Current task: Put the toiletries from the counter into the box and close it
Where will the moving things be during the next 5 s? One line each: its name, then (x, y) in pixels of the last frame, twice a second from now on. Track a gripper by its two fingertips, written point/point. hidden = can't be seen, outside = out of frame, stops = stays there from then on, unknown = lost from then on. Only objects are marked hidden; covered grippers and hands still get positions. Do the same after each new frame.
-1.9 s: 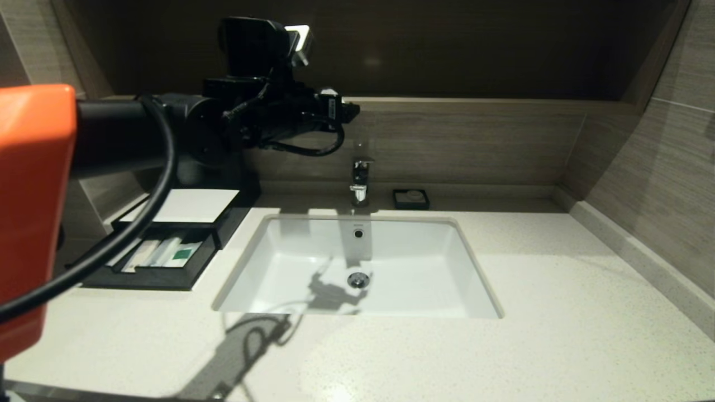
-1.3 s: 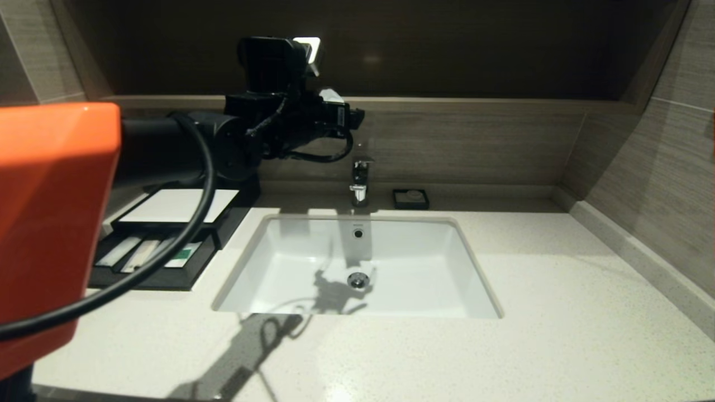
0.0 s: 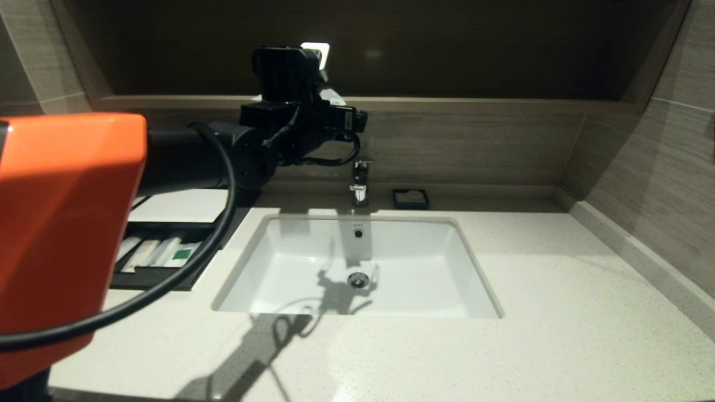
long white toiletry packet: (332, 98) (332, 98) (332, 98) (332, 98) (332, 98) (332, 98) (332, 98) (332, 97) (334, 94) (324, 72) (307, 64)
robot's left gripper: (313, 108)/(365, 115) (320, 110)/(372, 117) (321, 110)/(373, 116) (320, 112)/(372, 117) (315, 107)/(367, 110) (312, 104)/(365, 107) (309, 100)/(362, 102) (320, 100)/(349, 101) (332, 99)/(334, 99) (322, 77)/(324, 77) (303, 69)/(306, 69)

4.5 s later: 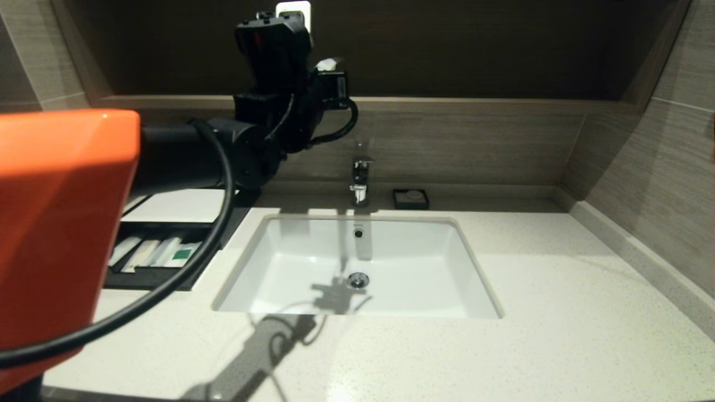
long white toiletry packet: (323, 70) (305, 63) (277, 49) (221, 38) (142, 45) (108, 126) (101, 179) (79, 181) (89, 184) (75, 188) (70, 202)
robot's left gripper: (320, 75)/(323, 75) (302, 70)/(304, 70) (268, 59)/(271, 58) (205, 46)/(208, 46) (114, 54)/(118, 53) (72, 141)/(76, 141) (62, 191)/(66, 190) (36, 193)/(39, 193) (55, 201)/(58, 201) (35, 196)/(38, 196) (19, 224)/(22, 224)

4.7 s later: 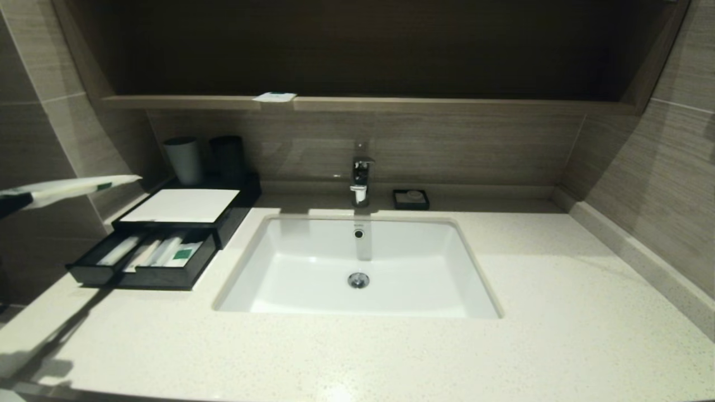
long white toiletry packet: (67, 190) (71, 208) (75, 227) (81, 244) (92, 251) (103, 249) (109, 245) (113, 243) (117, 240) (121, 240) (126, 240)
robot's left gripper: (26, 201)/(29, 201) (24, 237)/(27, 237) (30, 250)/(33, 250) (37, 260)/(40, 260) (51, 267)/(54, 267) (70, 261)/(72, 261) (74, 256)/(77, 256) (90, 257)/(92, 257) (94, 248)/(97, 248) (104, 251)/(106, 251) (112, 249)/(114, 250)

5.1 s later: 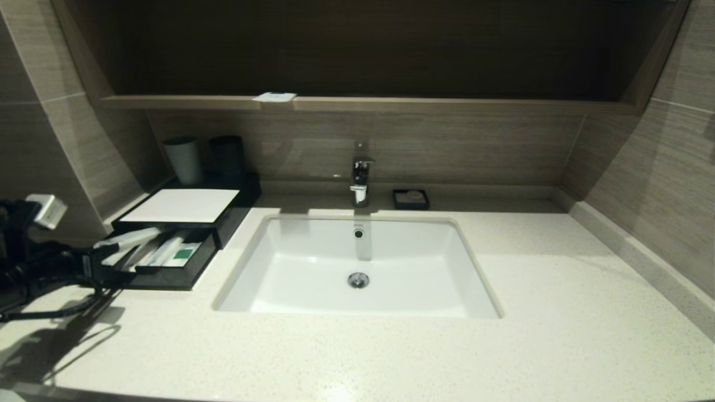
long white toiletry packet: (126, 240) (129, 239) (135, 245) (139, 250) stops
robot's left gripper: (115, 250)/(117, 250) (120, 246)/(122, 246) (109, 245)/(132, 246) (92, 242)/(136, 245) (84, 233)/(128, 231) (122, 233)/(124, 233) (118, 231)/(120, 231) (116, 243)/(117, 243) (117, 251)/(119, 251) stops

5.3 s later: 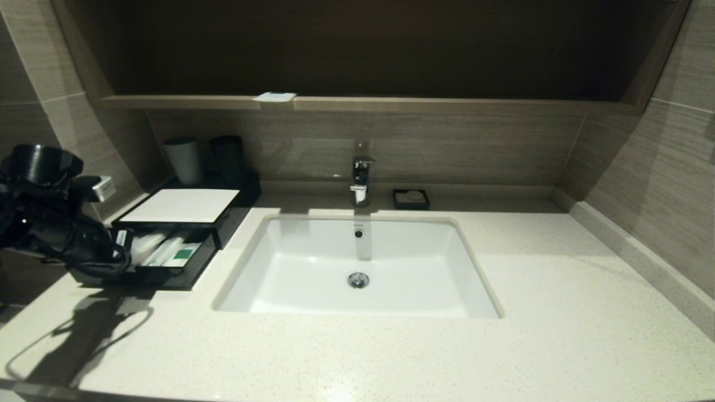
robot's left gripper: (121, 257)/(123, 257) (122, 259)/(124, 259) (120, 239)/(121, 239) (142, 182)/(144, 182) (199, 128)/(200, 128) (232, 110)/(233, 110) (251, 77)/(252, 76) (257, 79)/(258, 78) (261, 97)/(262, 95) (263, 100)/(265, 93) (258, 114)/(272, 80)

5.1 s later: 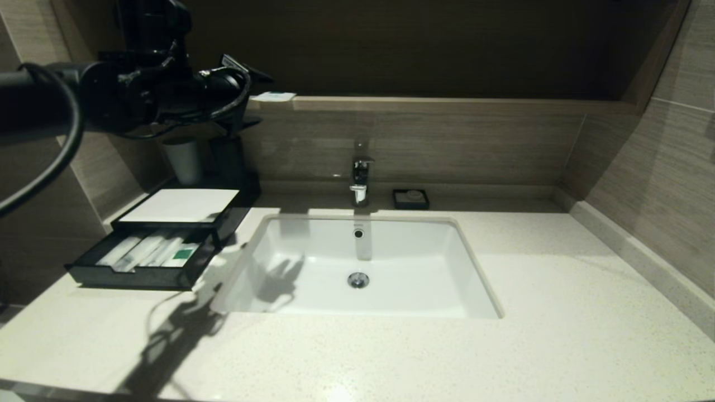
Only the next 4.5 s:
small white sachet: (275, 97) (275, 97) (275, 97) (275, 97) (275, 97) (275, 97) (270, 89) (264, 79) (239, 76) (206, 107)
robot's left gripper: (257, 117)/(272, 81) (258, 114)/(276, 69) (262, 119)/(281, 72) (264, 120)/(284, 73) (265, 121)/(284, 74) (270, 112)/(280, 87) (273, 103)/(274, 101) (263, 85)/(264, 83) (233, 80)/(234, 79) (192, 102)/(193, 101)

